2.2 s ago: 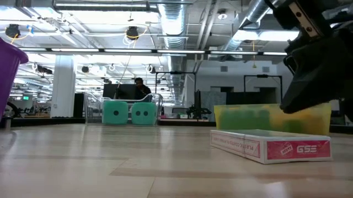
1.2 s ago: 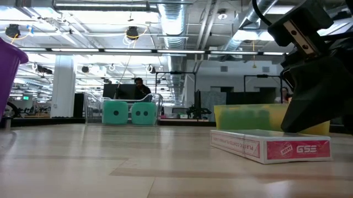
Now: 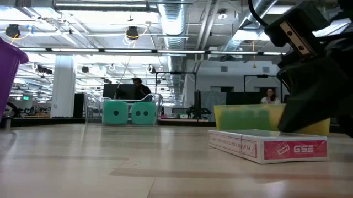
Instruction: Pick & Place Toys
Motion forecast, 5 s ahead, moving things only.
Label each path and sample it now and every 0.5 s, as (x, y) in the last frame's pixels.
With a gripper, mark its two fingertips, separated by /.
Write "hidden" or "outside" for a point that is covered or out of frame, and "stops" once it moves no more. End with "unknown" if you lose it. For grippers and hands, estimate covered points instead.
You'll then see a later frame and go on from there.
red and white playing card box: (267, 145) (268, 145) (280, 128) (277, 128) (261, 142) stops
robot's right gripper: (282, 134)/(282, 134) (278, 133)/(278, 133) (283, 139)/(283, 139) (293, 151)/(293, 151) (287, 146)/(287, 146) (256, 75)/(256, 75) (241, 52)/(269, 68) (195, 97)/(261, 130) (214, 85)/(281, 104) (233, 99)/(294, 106) (214, 98)/(269, 107)

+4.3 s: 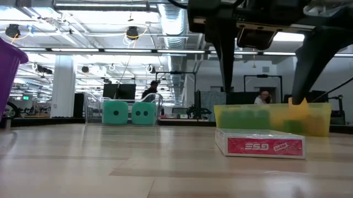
robot's right gripper: (230, 95)/(294, 105) (228, 101)/(284, 107) (207, 95)/(263, 106) (140, 56)/(187, 84) (200, 95)/(265, 107) (206, 129)/(287, 141) (208, 157)/(297, 161) (234, 152)/(315, 147) (231, 153)/(308, 147) (228, 153)/(305, 150) (235, 152)/(302, 153)

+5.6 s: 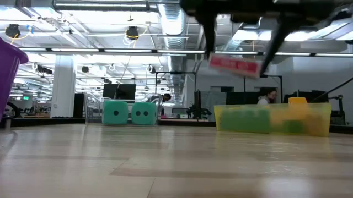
red and white playing card box: (236, 65) (237, 38) (232, 40) (202, 9) hidden hidden hidden hidden hidden hidden hidden
robot's right gripper: (213, 75)/(258, 82) (224, 42)/(252, 45) (224, 39)/(246, 47) outside/(201, 16) outside outside outside outside outside outside outside

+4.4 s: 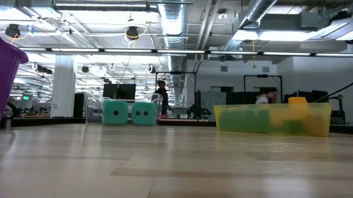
red and white playing card box: hidden hidden hidden hidden hidden hidden hidden hidden hidden (205, 16) (242, 56)
robot's right gripper: outside outside outside outside outside outside outside outside outside (167, 1)/(170, 7) (241, 56)/(245, 57)

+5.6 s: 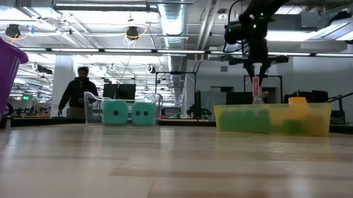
red and white playing card box: (256, 87) (256, 97) (256, 107) hidden hidden hidden hidden hidden hidden hidden hidden
robot's left gripper: outside outside outside outside outside outside outside outside outside (71, 7)/(71, 7) (73, 30)/(73, 30)
robot's right gripper: (256, 85)/(259, 85) (253, 97)/(257, 97) (256, 109)/(259, 109) (253, 113)/(257, 113) (251, 113)/(260, 114) (241, 95)/(254, 96) (225, 43)/(232, 48) outside outside outside outside

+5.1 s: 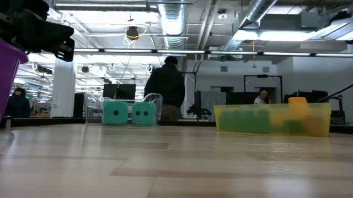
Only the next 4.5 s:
robot's left gripper: (73, 32)/(73, 32) (74, 34)/(74, 34) (77, 43)/(77, 43) (78, 47)/(77, 47) stops
robot's right gripper: outside outside outside outside (275, 5)/(275, 5) (295, 14)/(295, 14) (292, 37)/(292, 37) (287, 46)/(287, 46) stops

